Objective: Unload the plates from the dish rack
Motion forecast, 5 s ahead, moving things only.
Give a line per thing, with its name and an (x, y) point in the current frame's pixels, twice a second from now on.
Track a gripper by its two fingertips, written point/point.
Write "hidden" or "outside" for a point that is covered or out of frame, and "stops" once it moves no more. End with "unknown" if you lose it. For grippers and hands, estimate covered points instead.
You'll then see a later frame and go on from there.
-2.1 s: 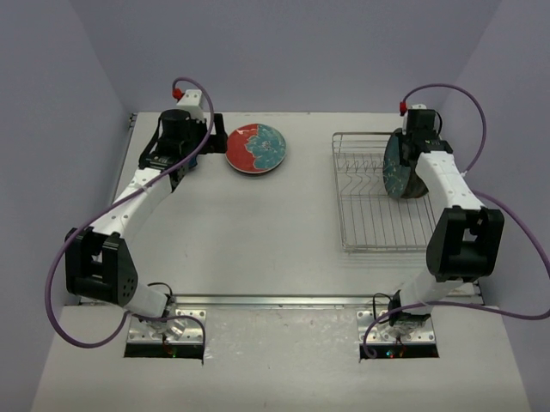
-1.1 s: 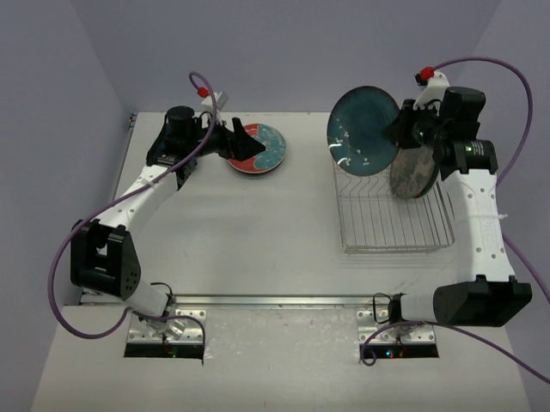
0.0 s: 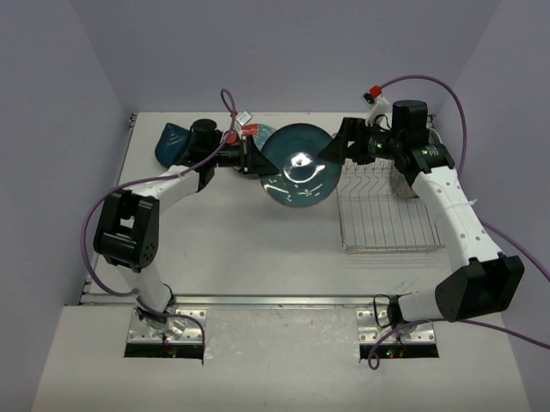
dark teal plate: (301, 165) (235, 127) (245, 139) (250, 142) (252, 144) (254, 147) stops
robot's left gripper: (277, 169)/(277, 169) (224, 140)/(224, 139) (231, 153)/(232, 152) (236, 153)/(239, 150) (228, 149)/(247, 143) (225, 157)/(249, 155) (223, 139)/(251, 145) (234, 141)/(261, 150) (236, 142)/(263, 151) stops
robot's right gripper: (320, 154)/(340, 154) (333, 151)/(359, 153) (336, 153)/(362, 155) (336, 154)/(363, 156) (342, 155)/(370, 156) (354, 156)/(384, 157) (395, 148)/(427, 149) (413, 153)/(440, 151) (415, 156)/(438, 154) (415, 159)/(435, 156) (425, 155)/(425, 155)

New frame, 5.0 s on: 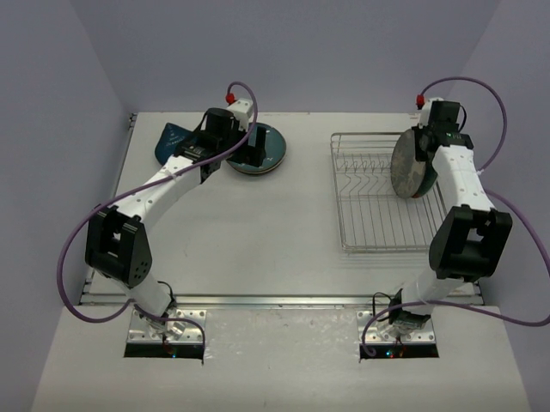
grey plate with deer pattern: (409, 164) (418, 156) (383, 144) (332, 155) (300, 152) (266, 145) (243, 132) (247, 142) (249, 142) (251, 142) (253, 146)
robot's left gripper: (239, 145)/(265, 155) (240, 144)/(266, 154) (248, 143)/(269, 149) (280, 160)/(287, 164) (289, 172)/(289, 172) (244, 153)/(244, 153) (231, 143)/(231, 143) (231, 152)/(236, 148) (229, 151)/(245, 144) (230, 152)/(250, 147) (225, 152)/(249, 152)
robot's right gripper: (425, 155)/(425, 155) (434, 144)/(434, 144) (417, 128)/(417, 128) (357, 150)/(357, 150) (338, 155)/(338, 155) (336, 151)/(356, 154) (344, 152)/(367, 154) (344, 156)/(368, 159) stops

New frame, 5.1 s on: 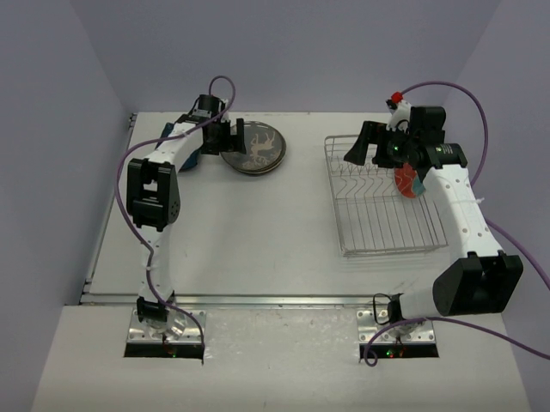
red and teal floral plate: (415, 166) (415, 166) (415, 166) (415, 166) (419, 163) (424, 161) (424, 142) (407, 130) (347, 141) (302, 162) (271, 147)
robot's left gripper: (222, 152)/(246, 152) (221, 152)/(245, 154) (234, 134)/(262, 144) (229, 145)/(256, 156) (229, 145)/(256, 155) (230, 149)/(257, 159) (231, 144)/(257, 154) (241, 143)/(266, 153) (276, 152)/(288, 160) (288, 171)/(288, 172) (245, 151)/(246, 151)
robot's right gripper: (347, 157)/(371, 160) (355, 156)/(383, 157) (415, 146)/(450, 146) (418, 153)/(446, 150) (434, 158)/(438, 158) (438, 158)/(441, 159) (436, 135)/(440, 134) (431, 118)/(435, 118) (353, 141)/(355, 141) (320, 155)/(322, 155) (322, 147)/(342, 148)

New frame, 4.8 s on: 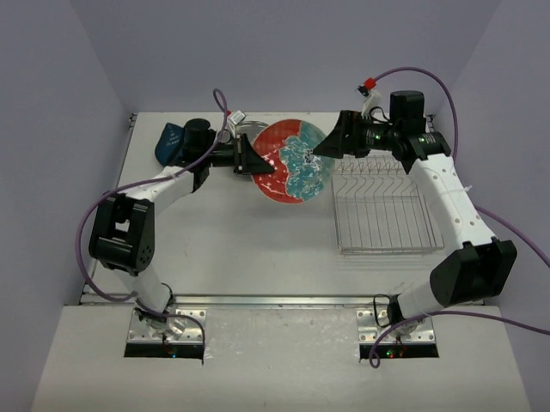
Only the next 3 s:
red and teal floral plate: (292, 161) (238, 126) (243, 135) (248, 139) stops
robot's left gripper: (272, 168)/(273, 168) (227, 138)/(228, 137) (233, 151)/(234, 150) (235, 151)/(242, 145) (229, 147)/(249, 142) (225, 148)/(249, 145) (206, 133)/(233, 134)
robot's right gripper: (315, 151)/(332, 150) (326, 148)/(347, 150) (327, 152)/(348, 153) (328, 158)/(349, 158) (329, 161)/(352, 162) (331, 162)/(353, 163) (335, 159)/(360, 160)

